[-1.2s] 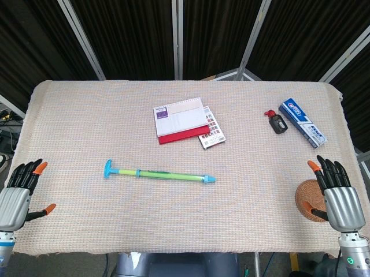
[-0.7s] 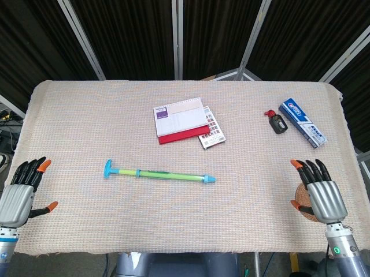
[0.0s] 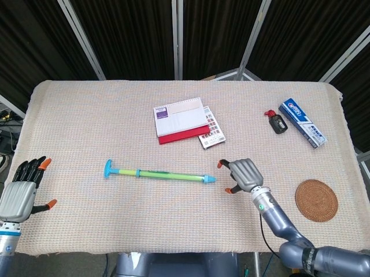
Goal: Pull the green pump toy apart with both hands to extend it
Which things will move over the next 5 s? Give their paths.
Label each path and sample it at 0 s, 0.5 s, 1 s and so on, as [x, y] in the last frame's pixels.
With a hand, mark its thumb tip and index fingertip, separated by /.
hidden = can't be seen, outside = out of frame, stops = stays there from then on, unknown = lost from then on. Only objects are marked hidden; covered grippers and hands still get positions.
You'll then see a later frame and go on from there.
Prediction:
left robot hand: [56, 200]/[51, 159] [56, 200]/[51, 159] [55, 200]/[50, 158] [56, 199]/[50, 158] [64, 195]/[61, 156] [95, 184]/[99, 157] [115, 183]/[119, 170] [120, 182]/[123, 172] [123, 181]/[125, 173] [123, 182]/[125, 174] [121, 180]/[122, 172]
right robot hand: [225, 190]/[219, 167] [208, 186]/[202, 168] [201, 185]/[197, 171] [198, 184]/[195, 173] [199, 183]/[197, 174] [202, 183]/[200, 175] [203, 183]/[200, 175] [204, 183]/[201, 174] [204, 183]/[202, 174] [204, 182]/[202, 174] [207, 180]/[206, 172]

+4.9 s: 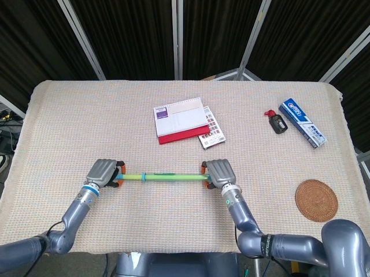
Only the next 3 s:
green and blue pump toy: [166, 177] [166, 171] [168, 168] [173, 165] [178, 163] [175, 164] [173, 166]
left robot hand: [123, 181]/[124, 173] [115, 177]/[115, 170] [109, 174]/[108, 167] [103, 172]/[102, 166] [100, 171]/[99, 165] [99, 175]/[99, 154] [80, 182]/[76, 146]
right robot hand: [204, 181]/[203, 173] [217, 175]/[216, 167] [228, 170]/[228, 162] [243, 165]/[243, 157] [254, 162]/[254, 154] [258, 167]/[259, 141] [277, 178]/[281, 138]

